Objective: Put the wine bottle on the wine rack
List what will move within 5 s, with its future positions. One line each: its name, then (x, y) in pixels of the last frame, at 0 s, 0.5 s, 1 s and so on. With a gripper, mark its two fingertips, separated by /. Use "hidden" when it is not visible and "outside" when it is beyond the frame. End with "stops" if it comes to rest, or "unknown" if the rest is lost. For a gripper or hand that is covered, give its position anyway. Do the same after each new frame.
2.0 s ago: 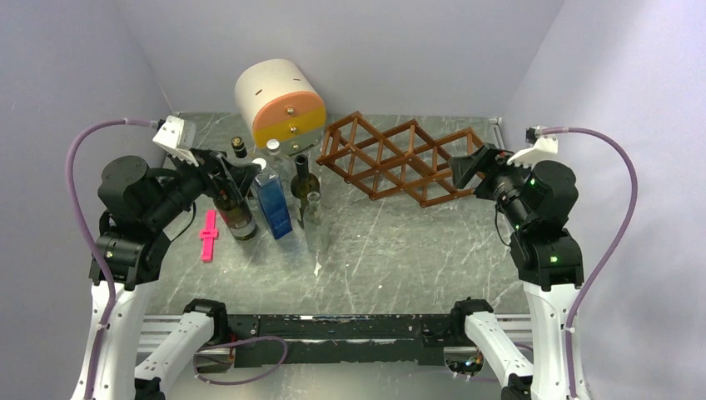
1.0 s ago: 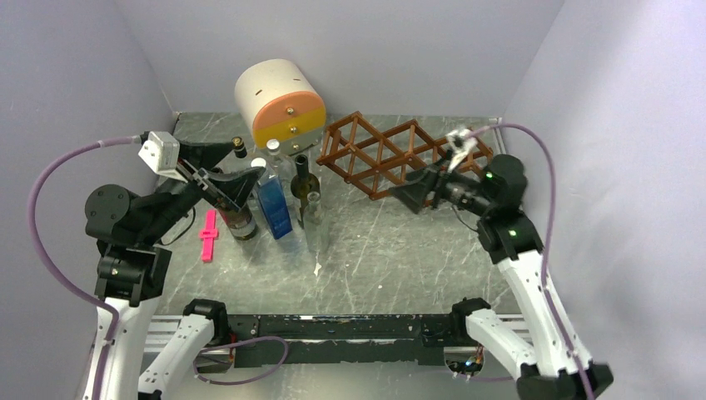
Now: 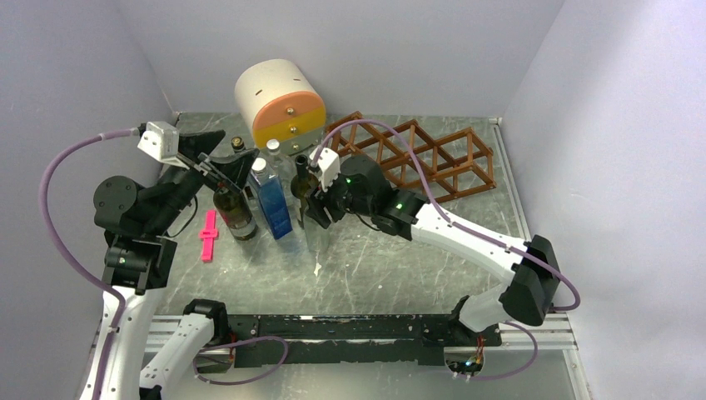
clear glass bottle: (316, 225) (317, 224) (337, 205) (354, 199) (355, 199) (357, 197) (364, 193) (375, 188) (383, 184) stops
robot's left gripper: (223, 130)/(256, 146) (248, 147)/(273, 173) (304, 173)/(314, 205) (334, 177)/(349, 206) (351, 190)/(367, 217) (351, 194)/(362, 214) (364, 183)/(372, 205) (375, 174)/(377, 196) (385, 162)/(382, 180) stops
robot's right gripper: (306, 212)/(319, 195) (307, 204)/(314, 196) (325, 191)/(333, 184) (361, 169)/(371, 165) (364, 168)/(374, 165) (370, 168)/(380, 166) (381, 172)/(407, 166) (398, 187)/(429, 179) (384, 202)/(414, 192) (379, 211)/(408, 200) (380, 205)/(400, 197)

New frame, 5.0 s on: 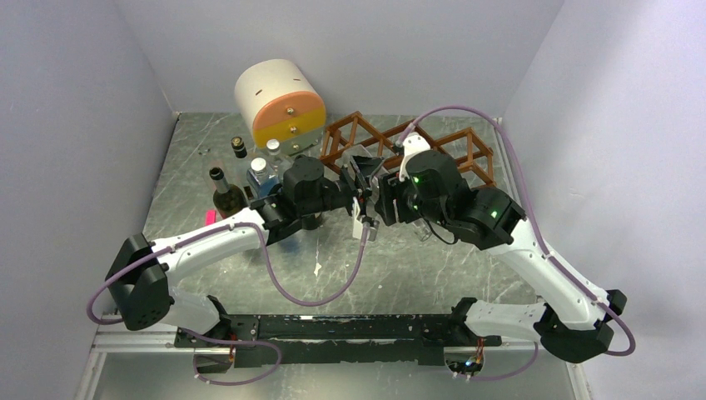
clear glass bottle: (383, 183) (404, 170) (401, 189) (397, 209) (394, 203) (394, 194) (396, 182) (394, 173) (393, 168) stops
wooden lattice wine rack: (406, 159) (406, 159) (406, 159) (406, 159) (406, 159) (410, 159) (421, 157) (418, 149) (418, 146) stops
robot's left gripper: (385, 162)/(381, 180) (383, 149)/(382, 181) (356, 132)/(373, 173) (313, 148)/(343, 173) (314, 173)/(342, 192) (302, 165)/(333, 184) stops
robot's right gripper: (379, 205)/(401, 197) (396, 195)/(419, 189) (398, 200)/(421, 196) (388, 228)/(408, 225) (380, 228)/(398, 229) (378, 211)/(396, 215) (385, 196)/(401, 200) (383, 187)/(399, 191) (383, 180)/(398, 184) stops

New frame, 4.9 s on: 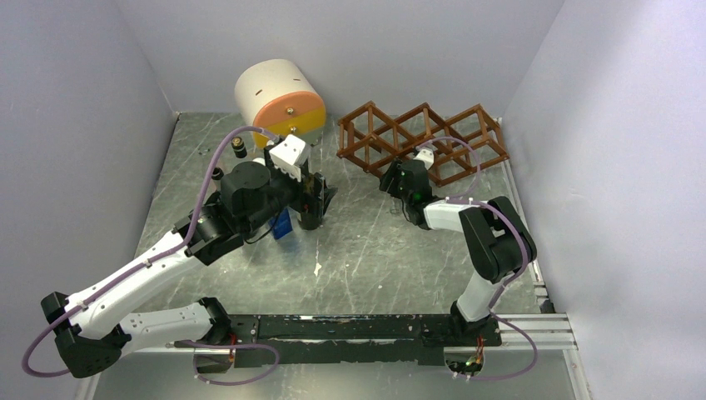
dark green wine bottle with white label: (308, 197) (308, 197) (308, 197) (308, 197) (308, 197) (308, 197) (308, 197) (308, 197) (308, 197) (308, 196) (323, 192)
robot's left gripper: (304, 168)/(335, 187) (303, 169)/(335, 187) (303, 169)/(334, 188) (303, 169)/(334, 188) (304, 169)/(335, 188) (305, 170)/(336, 189) (305, 168)/(336, 186) (280, 144)/(317, 161) (251, 137)/(291, 151) (249, 139)/(289, 152) (255, 143)/(294, 157)
robot's right gripper: (384, 178)/(399, 183) (383, 176)/(403, 183) (385, 179)/(408, 187) (385, 195)/(404, 200) (387, 195)/(395, 197) (383, 189)/(396, 193) (388, 183)/(406, 189) (354, 187)/(372, 181) (307, 179)/(323, 168) (295, 175)/(308, 165) (314, 170)/(322, 165)

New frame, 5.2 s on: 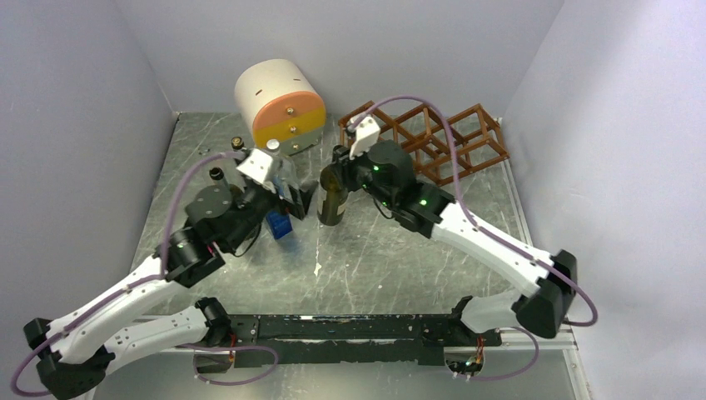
dark green wine bottle with white label: (333, 190) (359, 205) (357, 209) (360, 209) (364, 209) (364, 201) (363, 186) (361, 187) (359, 185) (375, 173) (391, 160)
robot's left gripper: (283, 161)/(317, 180) (319, 196)/(342, 223) (337, 203)/(356, 230) (352, 210)/(364, 238) (354, 204)/(361, 234) (360, 173)/(362, 200) (362, 161)/(358, 183) (360, 164)/(354, 186) (357, 165)/(351, 187) (357, 158)/(352, 186) (353, 134)/(362, 166)
robot's right gripper: (331, 165)/(340, 160) (363, 179)/(372, 174) (360, 185)/(368, 180) (362, 191)/(370, 184) (367, 184)/(389, 169) (389, 182)/(417, 171) (393, 213)/(420, 202) (380, 227)/(401, 216) (373, 228)/(386, 221) (376, 227)/(386, 222) (394, 204)/(405, 201)

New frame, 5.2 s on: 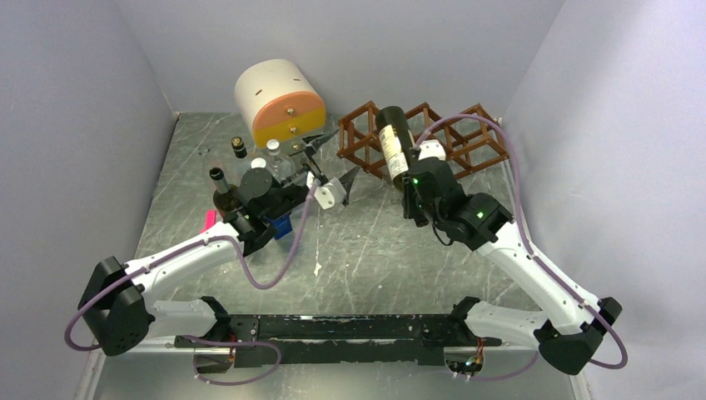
dark green wine bottle with white label: (398, 154) (416, 173) (434, 199) (438, 198) (439, 189) (434, 183) (428, 180) (428, 174) (428, 167) stops
robot's left gripper: (340, 131)/(360, 166) (333, 155)/(358, 180) (332, 168)/(357, 188) (331, 166)/(357, 186) (323, 161)/(350, 181) (322, 163)/(348, 184) (322, 165)/(348, 186) (322, 166)/(348, 187) (321, 167)/(347, 189) (321, 168)/(346, 190) (316, 172)/(342, 193)
robot's right gripper: (406, 200)/(416, 199) (422, 218)/(433, 218) (433, 241)/(444, 243) (434, 236)/(444, 238) (433, 223)/(443, 225) (432, 220)/(441, 220) (431, 216)/(440, 216) (427, 209)/(435, 210) (428, 202)/(436, 202) (424, 187)/(441, 189) (425, 176)/(449, 180)

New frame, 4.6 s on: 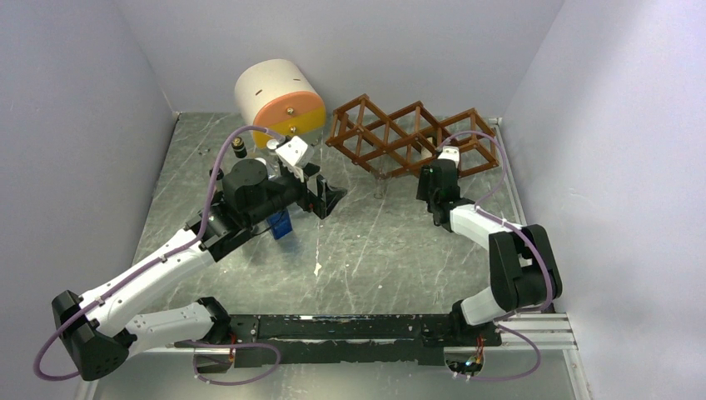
blue square bottle: (271, 202) (271, 202) (271, 202) (271, 202) (271, 202) (271, 202) (276, 202) (317, 220) stops
robot's left gripper: (321, 168)/(346, 190) (316, 172)/(342, 193) (297, 161)/(327, 179) (260, 158)/(298, 166) (246, 162)/(284, 162) (247, 177)/(282, 178) (257, 180)/(287, 187) (302, 187)/(323, 206) (311, 183)/(334, 208) (287, 170)/(314, 197) (270, 175)/(300, 195)
robot's right gripper: (424, 187)/(441, 189) (425, 175)/(449, 180) (426, 166)/(449, 172) (409, 173)/(430, 174) (405, 186)/(424, 185) (404, 186)/(423, 186) (400, 191)/(418, 189) (389, 194)/(406, 188) (367, 209)/(385, 195) (328, 215)/(342, 191) (315, 217)/(323, 194)

